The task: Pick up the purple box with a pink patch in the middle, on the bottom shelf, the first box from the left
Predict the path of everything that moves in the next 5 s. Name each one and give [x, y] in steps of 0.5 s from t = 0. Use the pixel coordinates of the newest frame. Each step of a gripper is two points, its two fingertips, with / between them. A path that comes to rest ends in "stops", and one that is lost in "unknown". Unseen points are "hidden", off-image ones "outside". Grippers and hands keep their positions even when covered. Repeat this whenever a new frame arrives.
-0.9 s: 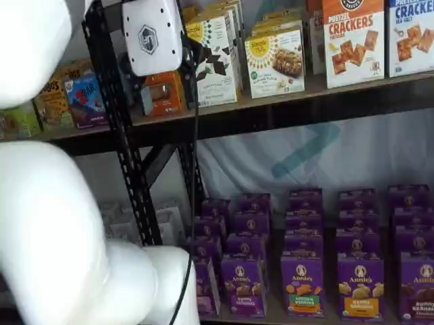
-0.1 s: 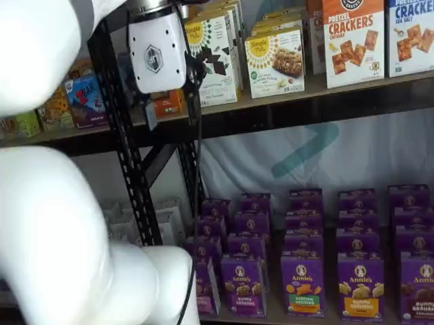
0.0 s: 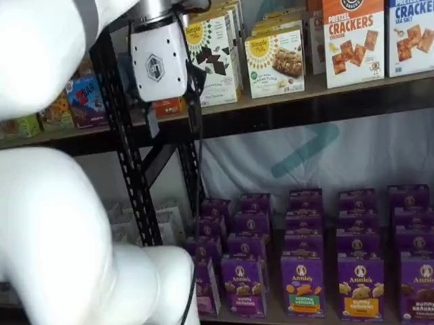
gripper: [155, 132]/[193, 128] [163, 164]/[198, 163] [171, 194]/[204, 194] [176, 218]/[207, 219] [180, 238]/[209, 237] [180, 257]/[208, 256] [179, 265]/[206, 264] [181, 263]/[206, 262] [189, 259]/[213, 259] [193, 255]/[216, 255] [191, 253]/[213, 252]

